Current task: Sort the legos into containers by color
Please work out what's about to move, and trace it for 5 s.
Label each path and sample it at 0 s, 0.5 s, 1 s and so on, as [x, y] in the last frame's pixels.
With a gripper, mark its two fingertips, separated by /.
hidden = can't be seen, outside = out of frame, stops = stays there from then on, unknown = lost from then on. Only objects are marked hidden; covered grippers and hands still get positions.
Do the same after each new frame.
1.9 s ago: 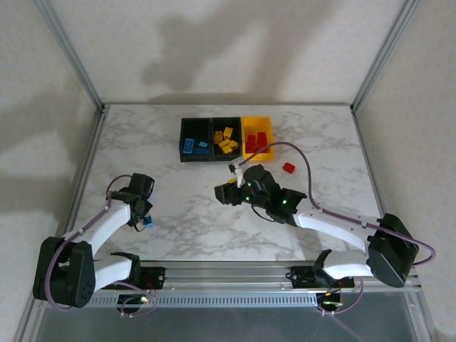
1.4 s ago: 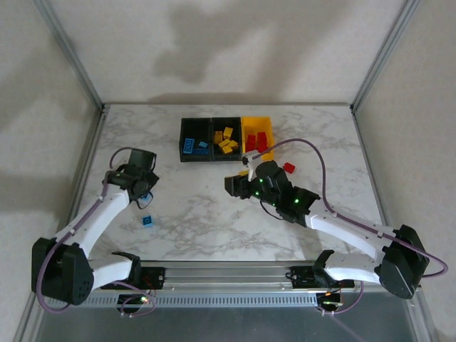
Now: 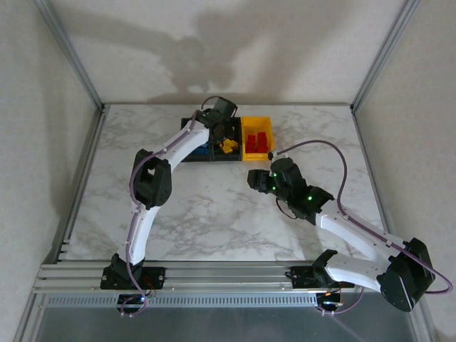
small red lego brick: hidden hidden [289, 167] [289, 167] [290, 169] hidden hidden hidden hidden hidden [261, 133]
robot's left gripper: [217, 137]/[228, 132] [222, 140]/[236, 136] [213, 162]/[229, 159] [210, 169]/[225, 166] [210, 171]/[224, 168] [199, 175]/[214, 170] [185, 174]/[199, 167] [172, 177]/[186, 169] [150, 187]/[166, 174] [138, 196]/[152, 179] [135, 203]/[147, 186]
robot's right gripper: [251, 174]/[265, 174] [274, 165]/[290, 171] [288, 160]/[301, 168] [284, 162]/[297, 170] [286, 166]/[294, 170] [277, 145]/[286, 149] [258, 131]/[268, 135] [254, 127]/[266, 131] [252, 128]/[265, 132] [235, 162]/[248, 161] [237, 163]/[250, 162]

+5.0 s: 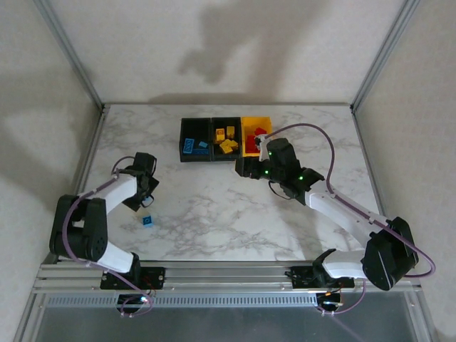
blue lego brick: [145, 197] [145, 197] hidden hidden hidden hidden [197, 135] stops
robot's left gripper: [135, 203]/[147, 186] [139, 198]/[143, 192] [160, 165]/[165, 159] [190, 141]/[196, 137] [196, 140]/[205, 136] [191, 141]/[203, 134] [163, 165]/[181, 158] [141, 210]/[162, 202] [142, 219]/[162, 210] [142, 221]/[160, 213] [148, 220]/[158, 215]
robot's right gripper: [237, 163]/[250, 162] [238, 165]/[250, 165] [234, 175]/[245, 173] [232, 173]/[243, 172] [231, 175]/[241, 174] [231, 175]/[242, 173] [223, 184]/[234, 179] [218, 189]/[228, 183] stops

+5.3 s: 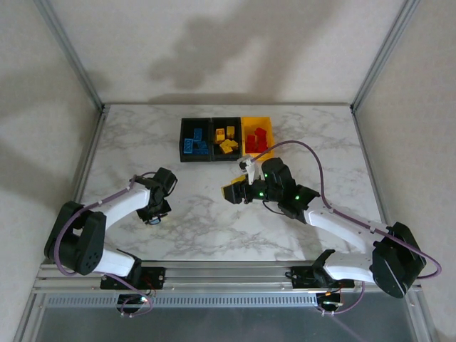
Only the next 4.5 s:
small square blue lego brick: [154, 220] [155, 216] hidden hidden hidden [201, 139] stops
robot's left gripper: [150, 218]/[157, 215] [156, 204]/[163, 200] [172, 181]/[179, 178] [196, 146]/[203, 143] [199, 136]/[205, 133] [197, 135]/[208, 130] [179, 144]/[199, 135] [147, 148]/[171, 137] [103, 167]/[127, 152] [111, 177]/[134, 163]
robot's right gripper: [222, 190]/[231, 184] [223, 188]/[233, 182] [225, 186]/[235, 180] [233, 167]/[245, 165] [244, 162]/[257, 163] [247, 165]/[260, 165] [261, 147]/[284, 152] [286, 136]/[312, 143] [332, 147]/[357, 161] [325, 164]/[350, 175]

